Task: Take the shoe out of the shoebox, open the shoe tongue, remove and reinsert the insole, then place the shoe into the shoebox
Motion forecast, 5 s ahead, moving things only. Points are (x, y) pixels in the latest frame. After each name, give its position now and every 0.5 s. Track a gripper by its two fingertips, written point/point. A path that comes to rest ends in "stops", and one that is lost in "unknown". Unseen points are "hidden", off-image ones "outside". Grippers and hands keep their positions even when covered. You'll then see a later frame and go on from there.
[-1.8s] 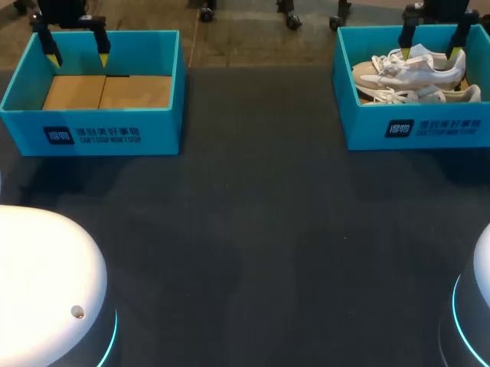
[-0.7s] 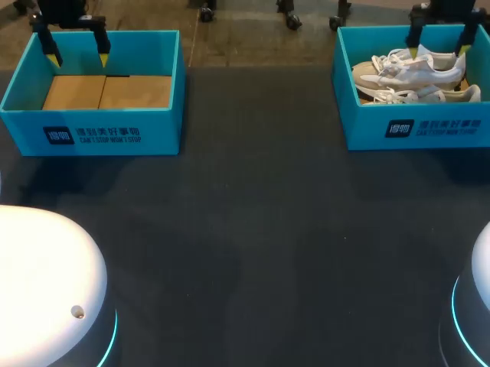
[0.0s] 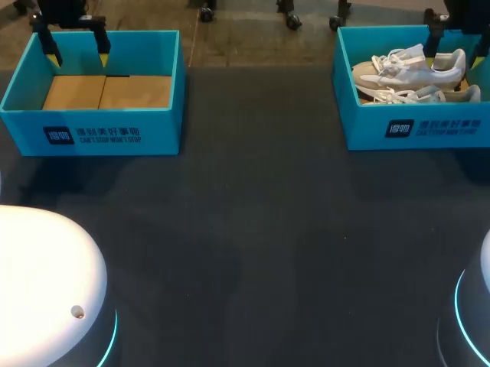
robot's right gripper: (430, 68)/(468, 67) (446, 76)/(484, 73) (452, 89)/(488, 86) (458, 101)/outside (460, 105)/outside (457, 110)/(484, 109) (452, 113)/(479, 112) (451, 116)/(480, 117) (458, 117)/(475, 118) (461, 112)/(471, 113) (469, 111)/(471, 111)

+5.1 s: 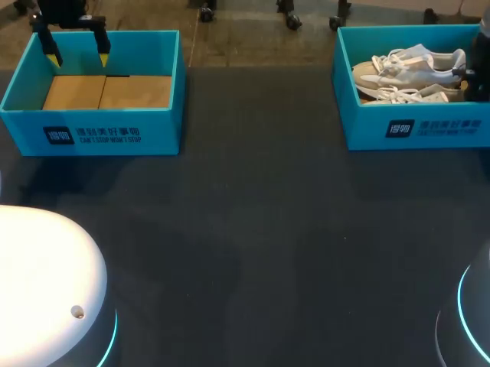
white sneaker: (423, 105) (423, 105) (424, 105) (425, 106) (425, 106) (425, 106) (425, 106) (425, 106) (428, 98) (434, 80) (443, 52)
robot's right gripper: (469, 110)/(471, 110) (472, 107)/(474, 107) (470, 106)/(474, 107) (459, 99)/(488, 99) (460, 99)/outside (457, 102)/outside (462, 106)/(485, 104) (475, 106)/(483, 105) (479, 95)/(483, 95) outside outside

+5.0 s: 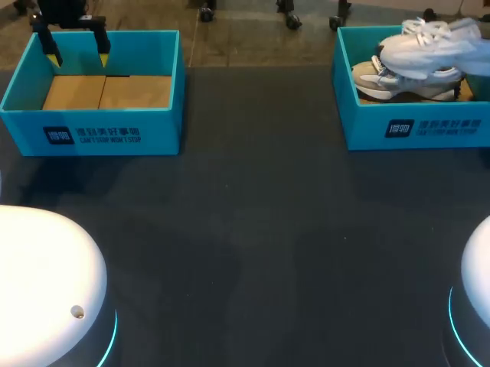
white sneaker: (443, 52) (445, 42) (439, 24) (407, 47) (408, 57) (365, 104) (347, 125) (315, 159) (283, 192) (272, 217) (254, 232)
robot's right gripper: outside outside outside (484, 45)/(488, 45) (487, 51)/outside (441, 99)/(446, 99) (410, 132)/(415, 133) (389, 163)/(394, 163) (360, 195)/(364, 196) (350, 210)/(354, 211) (329, 219)/(333, 220)

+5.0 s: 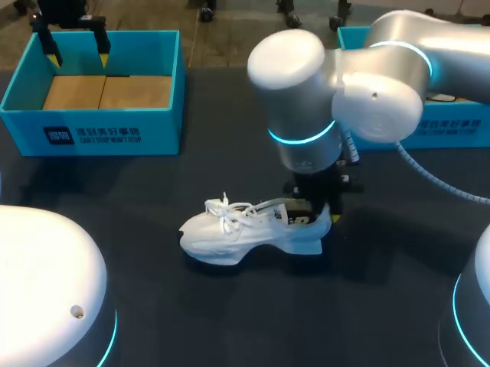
white sneaker: (254, 232) (239, 250) (236, 259) (236, 260) (239, 259) (250, 256) stops
robot's right gripper: (329, 219)/(333, 220) (313, 228)/(317, 228) (308, 237)/(312, 236) (310, 245)/(314, 244) (300, 242)/(330, 237) (317, 219)/(362, 224) (322, 216)/(367, 218) (337, 210)/(378, 210) (354, 213)/(386, 213) (359, 207)/(388, 204) (387, 222)/(396, 214)

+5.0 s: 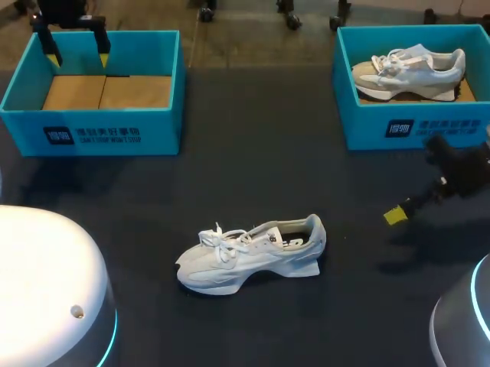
robot's right gripper: (387, 222)/(396, 214) (406, 232)/(409, 212) (402, 243)/(407, 214) (389, 262)/(392, 224) (375, 262)/(374, 225) (367, 258)/(363, 222) (349, 257)/(341, 221) (337, 261)/(326, 226) (330, 261)/(318, 227) (321, 263)/(311, 228) (313, 261)/(305, 227)

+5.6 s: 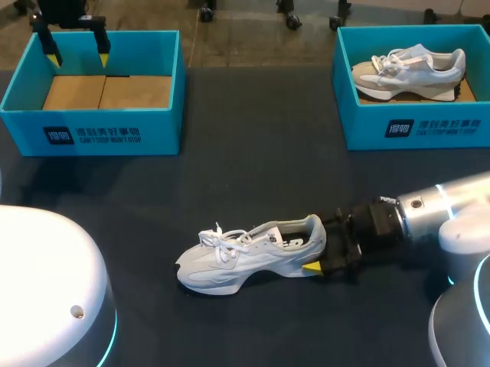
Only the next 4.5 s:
white sneaker: (250, 256) (249, 255) (244, 255) (240, 251) stops
robot's left gripper: (63, 64)/(103, 64) (63, 64)/(103, 64) (63, 64)/(103, 64) (63, 64)/(103, 64) (63, 64)/(103, 64) (66, 66)/(105, 64) (69, 88)/(112, 83) (89, 140)/(134, 141) (91, 145)/(137, 146) (117, 179)/(166, 180)
robot's right gripper: (303, 268)/(297, 233) (299, 266)/(295, 236) (294, 270)/(294, 239) (288, 271)/(291, 240) stops

